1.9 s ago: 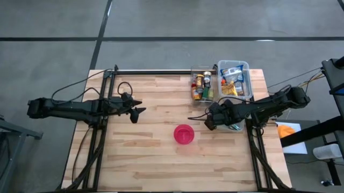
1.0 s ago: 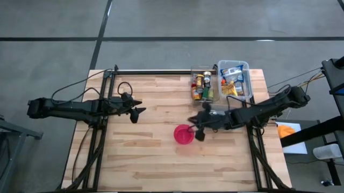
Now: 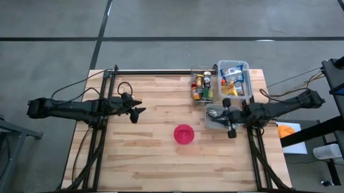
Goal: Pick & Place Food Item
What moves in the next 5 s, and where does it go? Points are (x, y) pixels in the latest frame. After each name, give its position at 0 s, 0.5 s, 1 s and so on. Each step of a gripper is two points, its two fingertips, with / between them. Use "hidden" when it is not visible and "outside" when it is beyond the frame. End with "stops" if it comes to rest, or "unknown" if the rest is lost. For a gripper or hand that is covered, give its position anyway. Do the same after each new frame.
robot's left gripper: (142, 102)/(146, 108) (142, 102)/(146, 108) (142, 102)/(146, 108) (142, 102)/(146, 108) (142, 102)/(146, 108) (142, 102)/(146, 108) (142, 103)/(146, 109) (146, 110)/(146, 118) (139, 109)/(138, 117) stops
robot's right gripper: (210, 120)/(210, 120) (221, 123)/(221, 122) (224, 122)/(224, 122) (222, 123)/(222, 123) stops

